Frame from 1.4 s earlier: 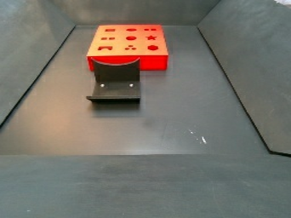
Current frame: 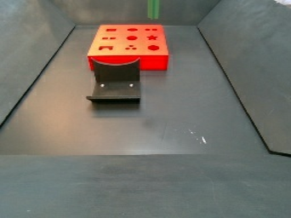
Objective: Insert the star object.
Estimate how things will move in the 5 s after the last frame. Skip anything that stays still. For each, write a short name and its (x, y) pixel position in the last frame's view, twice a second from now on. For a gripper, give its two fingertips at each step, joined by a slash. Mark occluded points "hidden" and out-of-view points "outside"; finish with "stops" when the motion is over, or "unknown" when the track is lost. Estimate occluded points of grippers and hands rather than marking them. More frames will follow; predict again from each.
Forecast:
green star-shaped peg: (154, 0) (153, 3) (152, 9) (152, 11) (151, 15) (153, 15) (155, 16) stops

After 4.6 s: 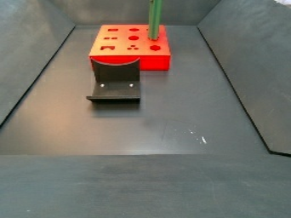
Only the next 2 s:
green star-shaped peg: (155, 17) (155, 17) (156, 18) (160, 23) (162, 26)
red board with shaped holes: (131, 47) (131, 47) (131, 47) (136, 46) (140, 46)
robot gripper: (151, 3)/(164, 0) (151, 3)/(164, 0) (152, 5)/(165, 2) (154, 12)/(167, 10) (156, 19)/(170, 16)

